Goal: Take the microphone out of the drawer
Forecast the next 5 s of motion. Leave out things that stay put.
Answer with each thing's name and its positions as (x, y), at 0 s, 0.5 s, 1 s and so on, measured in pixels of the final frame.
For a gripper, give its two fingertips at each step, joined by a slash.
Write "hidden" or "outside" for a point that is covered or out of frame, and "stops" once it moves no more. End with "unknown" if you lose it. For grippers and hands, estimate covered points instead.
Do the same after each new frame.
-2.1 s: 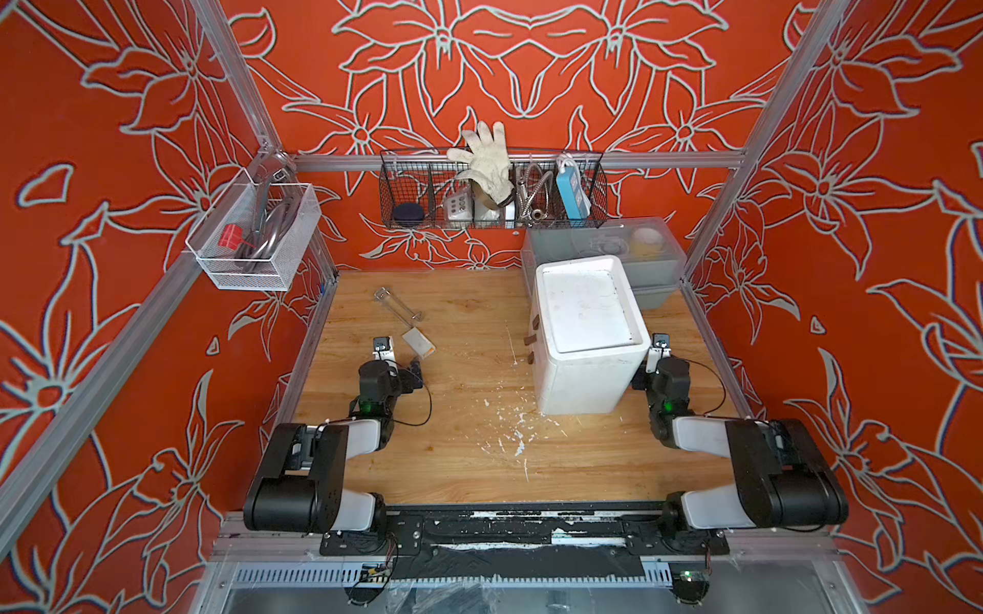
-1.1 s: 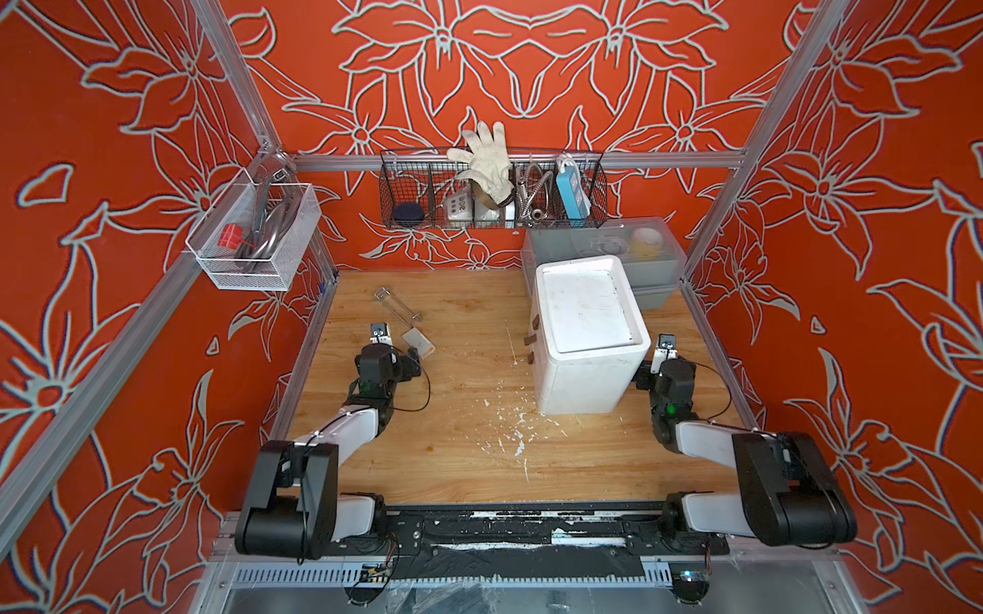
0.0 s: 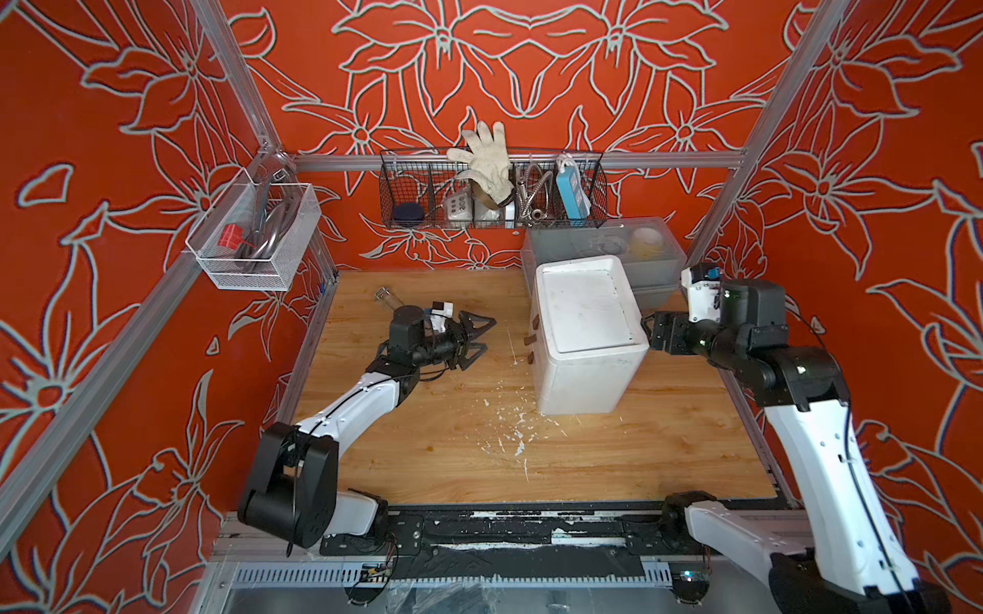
white top drawer: (578, 322) (578, 322) (578, 322) (578, 322) (578, 322) (578, 322) (578, 322) (574, 323) (556, 325) (538, 328) (529, 330)
pink microphone: hidden hidden hidden hidden hidden hidden hidden hidden (542, 324) (525, 328) (518, 329)
red glitter microphone: hidden hidden hidden hidden hidden hidden hidden hidden (559, 321) (539, 322) (531, 323)
robot's left gripper: (486, 346)/(494, 322) (500, 343)/(505, 318) (502, 343)/(507, 318) (521, 337)/(523, 321) (530, 332)/(531, 319) (537, 331)/(536, 320) (538, 322)/(538, 321) (536, 323)/(536, 322) (506, 321)/(506, 320) (484, 323)/(484, 322) (473, 325)/(473, 325)
robot's right gripper: (644, 321)/(682, 321) (636, 331)/(657, 330) (635, 329)/(644, 330) stops

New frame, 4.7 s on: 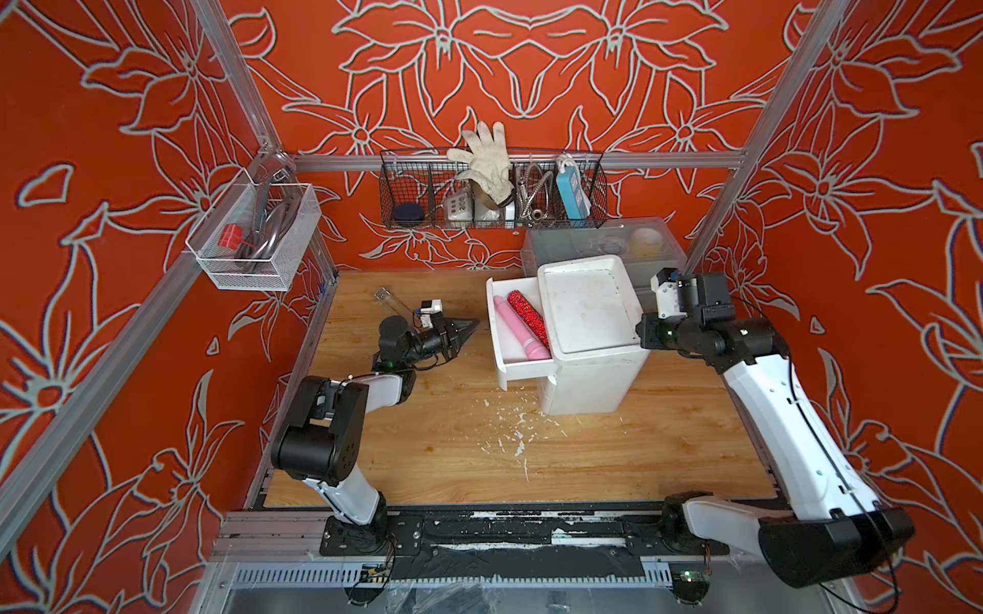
robot's left gripper: (478, 322)/(478, 321) (471, 325)/(471, 324) (468, 328)/(468, 326) (457, 338)/(459, 311) (454, 347)/(461, 321) stops
robot's right gripper: (640, 328)/(647, 328) (640, 328)/(647, 328) (640, 328)/(647, 328) (644, 309)/(667, 310) (585, 310)/(609, 301) (522, 335)/(542, 321) (506, 341)/(523, 325) (506, 343)/(520, 329) (507, 341)/(521, 329) (511, 339)/(523, 330) (512, 330)/(523, 322)

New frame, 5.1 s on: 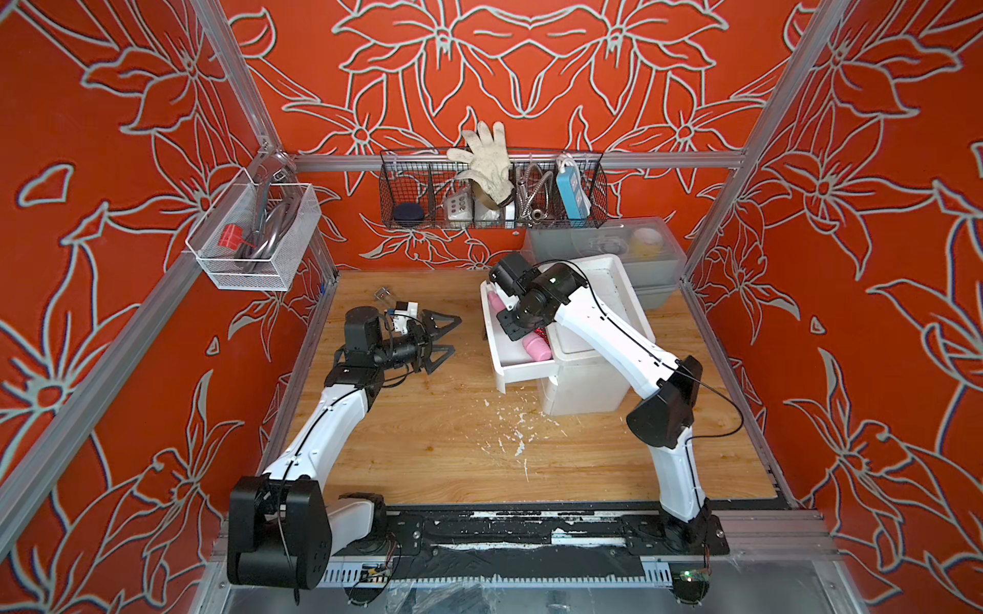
pink microphone: (519, 327) (516, 310) (594, 299) (672, 287) (687, 327) (668, 358) (658, 370) (651, 377) stops
robot's right gripper: (511, 328)/(523, 321) (507, 310)/(520, 304) (543, 276)/(557, 271) (659, 273)/(677, 272) (680, 322)/(696, 327) (659, 352)/(672, 357) (646, 367)/(659, 372) (641, 372)/(652, 377) (641, 355)/(663, 365) (656, 334)/(681, 345) (638, 277)/(662, 278)

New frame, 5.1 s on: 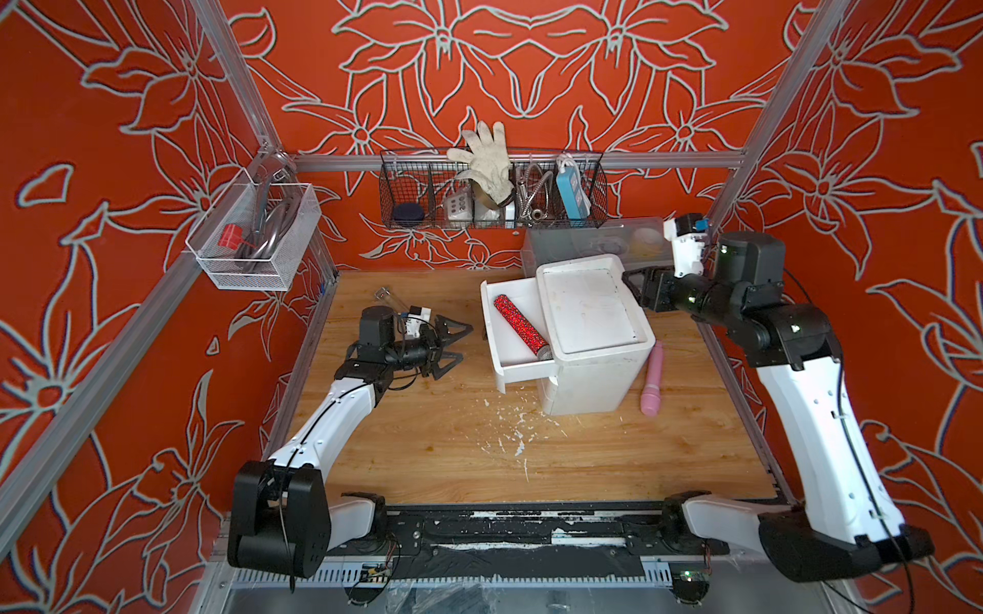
red glitter microphone: (524, 327) (524, 327) (524, 327) (523, 327) (522, 329) (521, 329) (522, 318) (535, 285) (611, 258) (705, 288) (699, 354)
robot's right gripper: (624, 275)/(647, 274) (535, 298)/(555, 289) (504, 324)/(522, 311) (511, 326)/(530, 312) (506, 334)/(523, 320) (513, 333)/(525, 323) (511, 318)/(524, 309) (522, 283)/(537, 277) (595, 255)/(613, 253) (700, 276)/(721, 278) (694, 341)/(710, 349)

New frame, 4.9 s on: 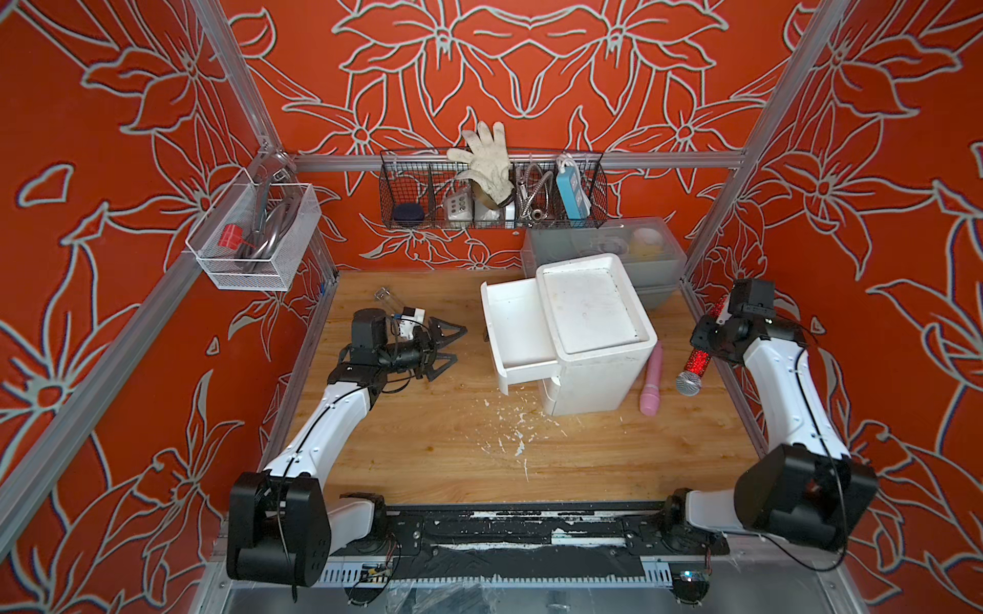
red glitter microphone: (702, 350) (682, 381) (676, 380) (670, 380) stops
robot's left gripper: (457, 358)/(465, 331) (457, 359)/(466, 332) (457, 359)/(466, 332) (457, 359)/(466, 332) (457, 359)/(466, 332) (456, 361)/(466, 334) (458, 365)/(465, 347) (458, 363)/(465, 345) (458, 361)/(464, 343) (466, 355)/(469, 348) (489, 346)/(491, 342)
robot's right gripper: (697, 338)/(713, 345) (678, 369)/(692, 377) (668, 377)/(681, 384) (663, 372)/(681, 383) (655, 365)/(686, 385) (661, 345)/(693, 366) (671, 297)/(688, 307) (630, 296)/(647, 300) (625, 312)/(637, 313) stops

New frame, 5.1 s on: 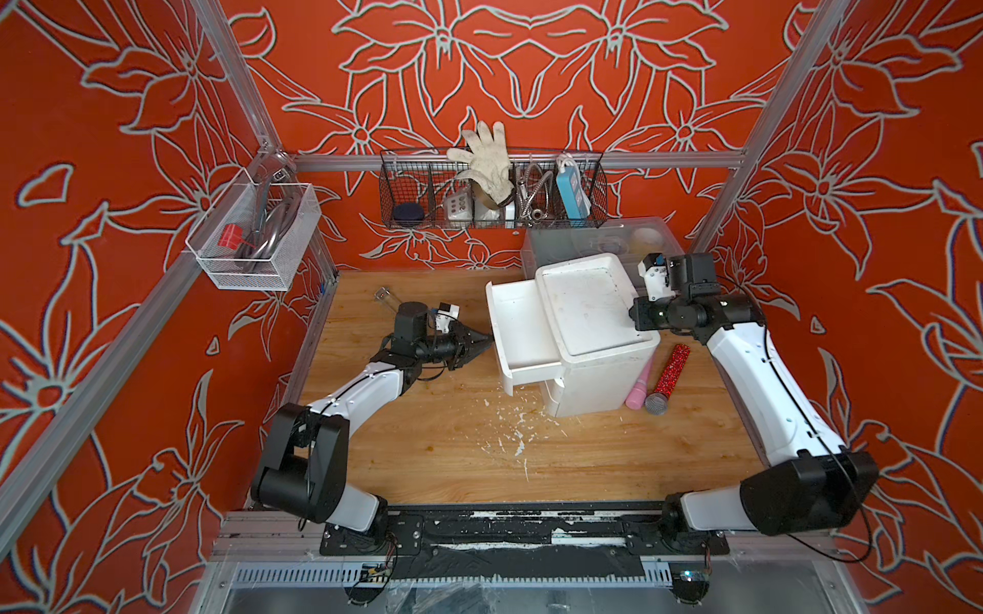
white top drawer: (531, 332) (568, 325) stops
white middle drawer: (571, 342) (571, 342) (571, 342) (571, 342) (571, 342) (571, 342) (570, 343) (558, 345) (546, 347) (529, 349) (519, 352)
red glitter microphone: hidden hidden hidden hidden hidden hidden hidden hidden (536, 345) (520, 348) (511, 350)
black microphone: hidden hidden hidden hidden hidden hidden hidden hidden (551, 345) (538, 348) (528, 350)
robot's left gripper: (491, 344)/(493, 340) (529, 337)/(532, 332) (541, 339)/(546, 330) (522, 356)/(528, 344) (525, 348)/(528, 338) (532, 349)/(535, 340) (533, 348)/(535, 342) (533, 344)/(534, 344) (504, 346)/(504, 345) (480, 349)/(480, 348) (470, 353)/(470, 352)

